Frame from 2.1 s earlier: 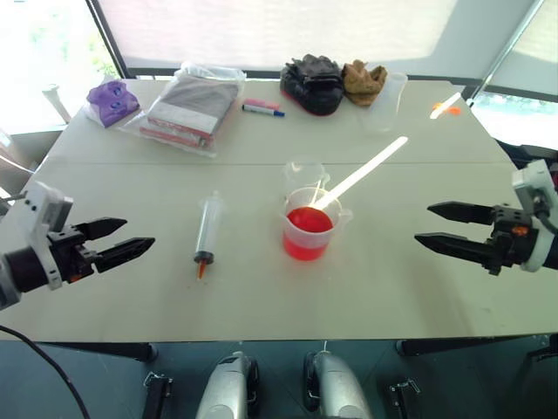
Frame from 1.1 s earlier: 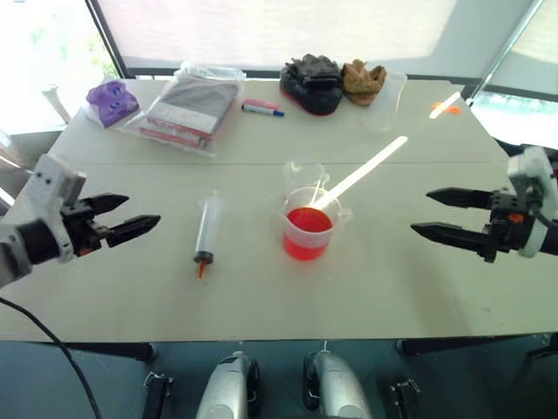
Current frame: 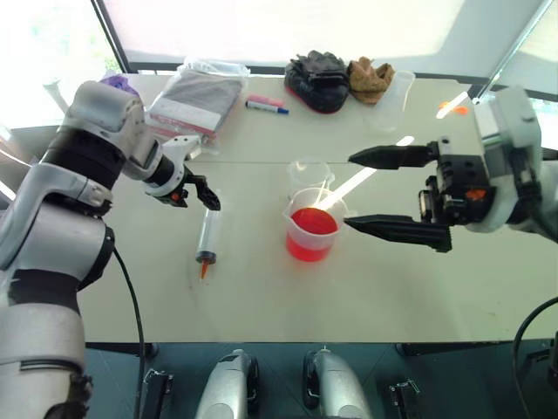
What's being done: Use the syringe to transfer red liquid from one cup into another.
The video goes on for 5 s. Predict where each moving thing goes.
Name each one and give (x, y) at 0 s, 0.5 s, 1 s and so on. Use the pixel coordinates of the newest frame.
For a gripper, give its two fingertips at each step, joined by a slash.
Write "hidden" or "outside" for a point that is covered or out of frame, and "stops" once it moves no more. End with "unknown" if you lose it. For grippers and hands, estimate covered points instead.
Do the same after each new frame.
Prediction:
clear syringe with orange tip: (208, 233) (206, 231) (212, 193) (274, 86) (349, 75) (358, 129) (350, 156) (345, 168) (338, 180) (336, 179) (336, 175)
left gripper: (219, 209)/(207, 196) (220, 218)/(207, 205) (229, 185)/(213, 175) (296, 70)/(274, 59) (376, 57)/(347, 43) (378, 132)/(353, 113) (370, 162)/(347, 138) (365, 174)/(343, 149) (356, 186)/(336, 161) (353, 185)/(334, 162) (351, 185)/(332, 163)
right gripper: (344, 220)/(348, 159) (344, 212)/(353, 153) (355, 200)/(367, 146) (405, 135)/(439, 89) (442, 54)/(505, 10) (418, 59)/(481, 4) (388, 96)/(440, 20) (363, 128)/(402, 62) (355, 140)/(380, 85) (355, 138)/(351, 124) (357, 130)/(354, 114)

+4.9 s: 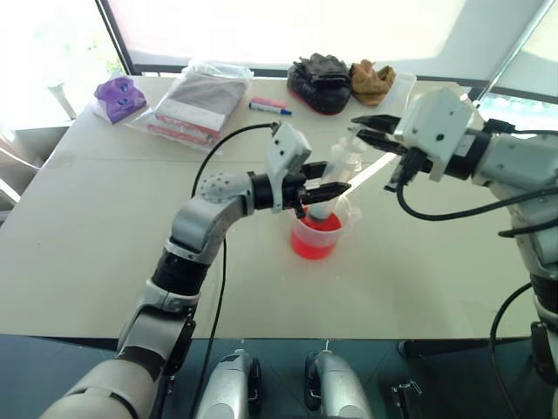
clear syringe with orange tip: (336, 177) (337, 167) (339, 147) (332, 68) (332, 105) (337, 107) (335, 112) (331, 117) (330, 119) (330, 122) (311, 105)
left gripper: (351, 185)/(332, 163) (349, 182)/(330, 161) (353, 162)/(331, 142) (352, 74)/(324, 57) (346, 113)/(325, 100) (351, 116)/(330, 102) (349, 121)/(328, 106) (346, 128)/(325, 113) (344, 129)/(324, 114) (345, 129)/(323, 114) (329, 107)/(304, 93)
right gripper: (356, 134)/(351, 120) (364, 118)/(366, 92) (426, 150)/(457, 111) (445, 115)/(486, 73) (418, 72)/(466, 24) (350, 68)/(385, 17) (355, 57)/(388, 6) (346, 61)/(357, 30) (344, 65)/(343, 49) (330, 79)/(331, 69) (323, 86)/(326, 78)

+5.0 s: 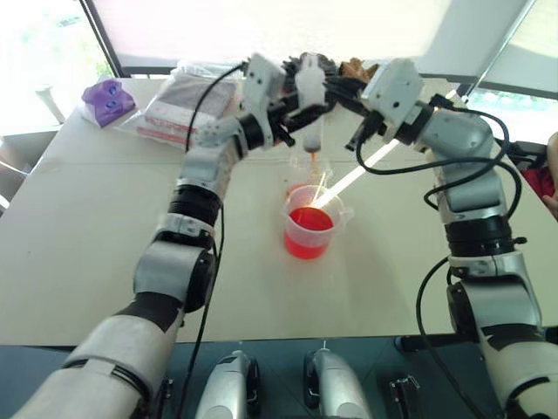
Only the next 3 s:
clear syringe with orange tip: (311, 105) (309, 94) (316, 99) (276, 37) (218, 160) (211, 233) (215, 247)
left gripper: (329, 107)/(304, 93) (326, 97)/(301, 84) (334, 102)/(309, 86) (292, 9)/(264, 0) (233, 150)/(216, 137) (230, 226)/(214, 210) (229, 168)/(216, 157)
right gripper: (323, 86)/(326, 78) (323, 89)/(325, 80) (341, 56)/(355, 32) (396, 68)/(424, 30) (383, 171)/(394, 131) (356, 221)/(359, 181) (357, 223)/(364, 191)

